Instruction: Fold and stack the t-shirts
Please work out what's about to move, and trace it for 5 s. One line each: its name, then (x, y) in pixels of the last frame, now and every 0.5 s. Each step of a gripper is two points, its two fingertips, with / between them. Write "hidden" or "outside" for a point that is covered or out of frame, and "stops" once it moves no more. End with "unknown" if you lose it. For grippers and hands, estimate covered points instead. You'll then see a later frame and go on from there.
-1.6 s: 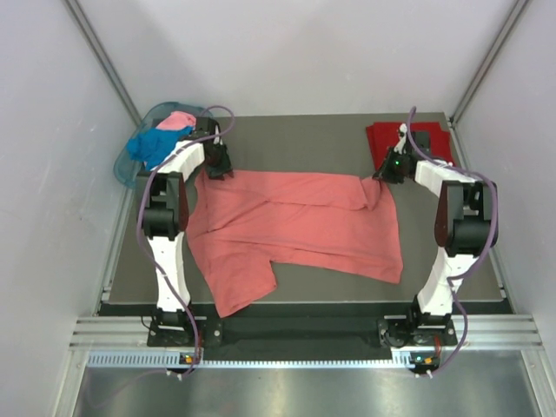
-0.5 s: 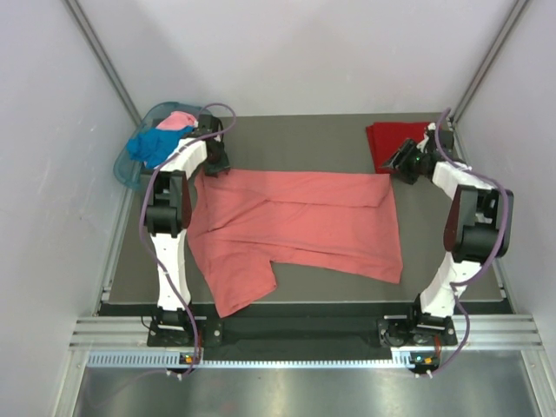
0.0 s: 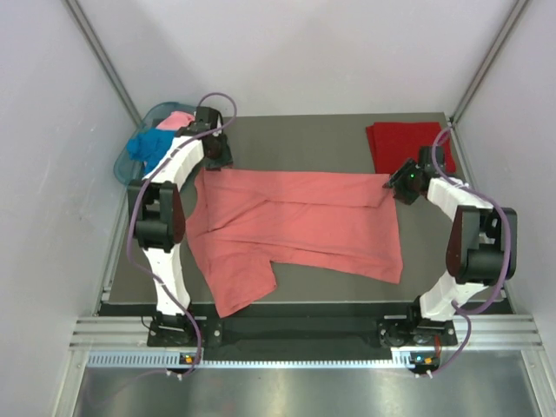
robot's left gripper: (222, 170)/(231, 167) (233, 172)/(243, 170) (233, 172)/(243, 170) (233, 172)/(243, 170) (233, 174)/(243, 171) (234, 175)/(244, 173) (233, 175)/(243, 173) (234, 178)/(244, 176) (226, 189)/(236, 187) (222, 188)/(233, 186) (220, 185)/(231, 183)
robot's right gripper: (385, 187)/(393, 195) (374, 191)/(383, 200) (370, 190)/(379, 199) (363, 172)/(371, 180) (359, 165)/(364, 169) (380, 195)/(381, 195) (379, 199)/(380, 201) (378, 197)/(379, 198) (395, 189)/(396, 190) (390, 190)/(397, 194) (385, 182)/(394, 187)

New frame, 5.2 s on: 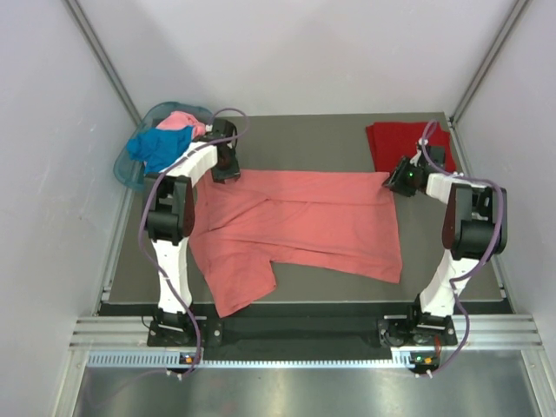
robot's left gripper: (224, 183)/(235, 181) (223, 184)/(233, 181) (224, 175)/(234, 172) (225, 172)/(236, 169) (224, 173)/(235, 170) (223, 188)/(233, 186) (216, 180)/(226, 178) (227, 209)/(238, 209) (231, 213)/(242, 215) (226, 195)/(237, 198) (227, 190)/(237, 193)
robot's right gripper: (384, 185)/(390, 189) (390, 185)/(392, 186) (396, 190)/(401, 193) (388, 197)/(392, 200) (392, 200)/(392, 200) (394, 202)/(394, 202) (391, 204)/(397, 208) (324, 190)/(335, 193) (316, 187)/(327, 190) (311, 187)/(323, 189) (280, 208)/(290, 208)

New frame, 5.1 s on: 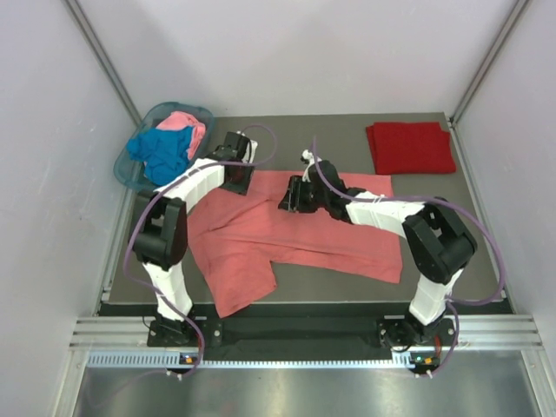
robot's left gripper: (233, 191)/(244, 194) (236, 202)/(245, 207) (237, 188)/(242, 191) (231, 188)/(237, 190) (211, 158)/(219, 157) (202, 152)/(210, 148) (203, 161)/(211, 157) (199, 162)/(207, 158) stops
robot's right gripper: (280, 206)/(290, 206) (294, 196)/(304, 197) (287, 198)/(297, 199) (259, 200)/(268, 200) (232, 204)/(240, 200) (238, 207)/(246, 202) (238, 201)/(243, 198) (241, 199)/(241, 199) (238, 200)/(243, 197) (237, 201)/(242, 198) (239, 200)/(239, 200)

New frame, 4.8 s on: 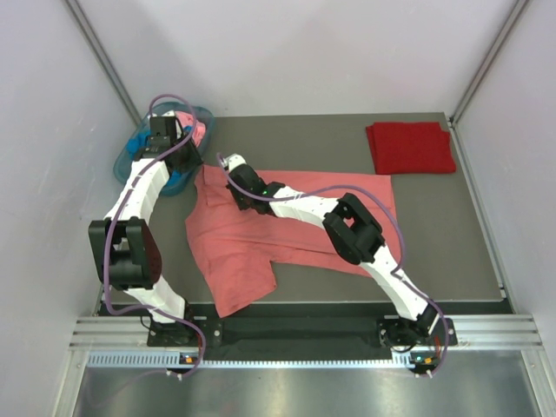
robot's left gripper: (196, 165)/(204, 161) (196, 170)/(203, 166) (197, 174)/(204, 170) (200, 185)/(207, 181) (194, 188)/(202, 184) (194, 188)/(201, 183) (193, 185)/(201, 181) (192, 180)/(199, 176) (192, 181)/(200, 177) (191, 188)/(198, 184) (197, 210)/(204, 205)
robot's right gripper: (239, 200)/(239, 200) (237, 195)/(237, 195) (239, 202)/(240, 201) (246, 203)/(250, 201) (237, 204)/(244, 198) (235, 207)/(243, 200) (235, 208)/(242, 203) (241, 209)/(241, 209) (244, 211)/(244, 210) (242, 200)/(243, 199) (248, 195)/(251, 193)

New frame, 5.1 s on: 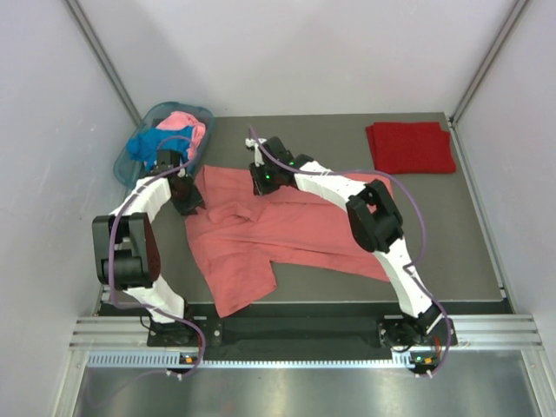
robot's left gripper: (198, 212)/(205, 208) (210, 212)/(218, 206) (214, 214)/(222, 208) (208, 216)/(216, 210) (211, 221)/(218, 216) (214, 215)/(214, 215) (211, 211)/(211, 211) (209, 216)/(209, 216) (207, 222)/(208, 221) (205, 194)/(211, 189) (212, 191)/(217, 187)
robot's right gripper: (254, 194)/(258, 193) (253, 208)/(259, 204) (248, 218)/(255, 213) (250, 220)/(255, 217) (248, 221)/(256, 216) (250, 222)/(256, 218) (256, 221)/(256, 221) (260, 217)/(260, 217) (261, 226)/(262, 225) (272, 207)/(279, 205) (337, 193)/(343, 194)

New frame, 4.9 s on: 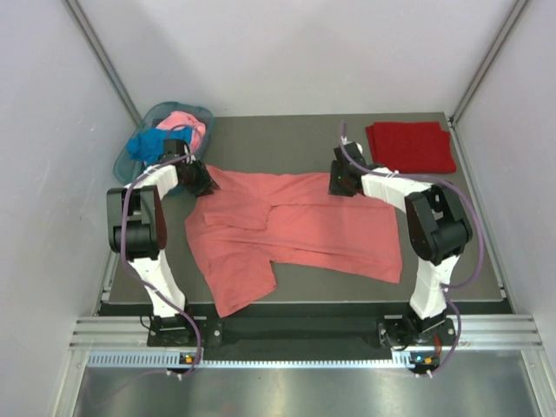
salmon t-shirt: (285, 230) (285, 230) (290, 229) (294, 229) stops
robot's left gripper: (213, 192)/(218, 188) (212, 191)/(218, 187) (216, 168)/(222, 164) (224, 175)/(230, 171) (220, 173)/(223, 172) (217, 175)/(220, 174) (212, 179)/(216, 177) (210, 182)/(217, 178) (223, 223)/(231, 218) (221, 219)/(229, 214) (216, 216)/(225, 211)
robot's right gripper: (331, 191)/(337, 192) (357, 193)/(363, 195) (371, 191)/(377, 194) (374, 193)/(380, 195) (315, 161)/(322, 162) (308, 165)/(313, 167) (313, 158)/(318, 161) (304, 162)/(312, 165) (283, 216)/(291, 218) (275, 220)/(283, 223) (277, 222)/(277, 222)

